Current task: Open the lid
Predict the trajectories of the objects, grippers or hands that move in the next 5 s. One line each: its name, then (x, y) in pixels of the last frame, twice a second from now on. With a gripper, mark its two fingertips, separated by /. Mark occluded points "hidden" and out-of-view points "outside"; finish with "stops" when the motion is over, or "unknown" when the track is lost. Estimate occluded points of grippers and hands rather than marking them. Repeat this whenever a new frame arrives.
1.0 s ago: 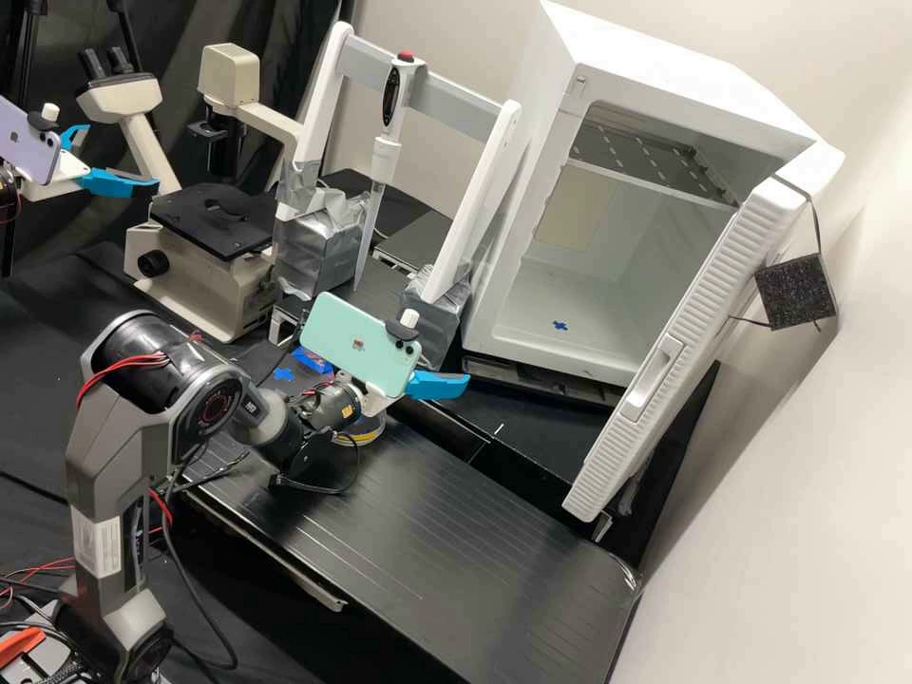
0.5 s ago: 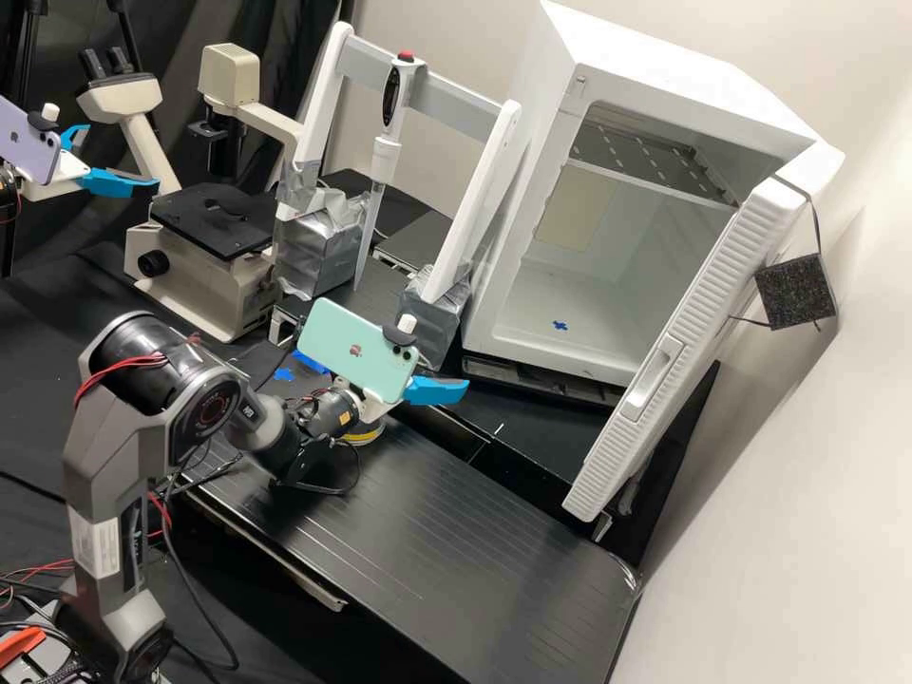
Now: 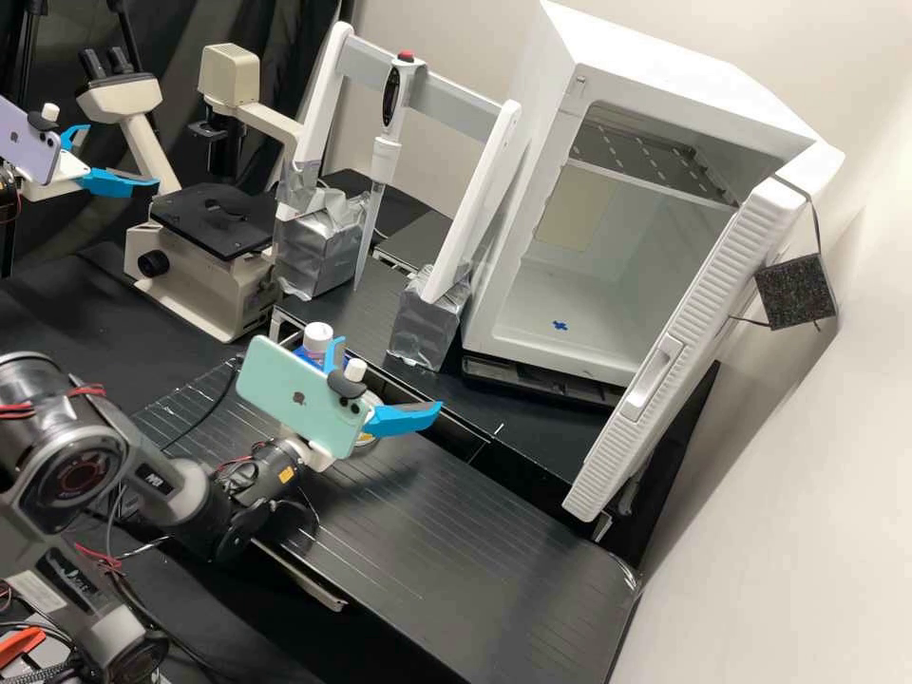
clear petri dish lid: (349, 415) (349, 415) (349, 415) (349, 415) (349, 415) (342, 398) (375, 424) (407, 451) (433, 472) (432, 476) (431, 480)
robot's right gripper: (436, 406)/(357, 350) (413, 421)/(334, 368) (408, 417)/(343, 376) (408, 418)/(343, 378) (409, 418)/(343, 378) (399, 402)/(327, 362) (447, 458)/(385, 399) (475, 500)/(421, 431) (490, 519)/(423, 436) (493, 516)/(425, 433) (476, 485)/(407, 397)

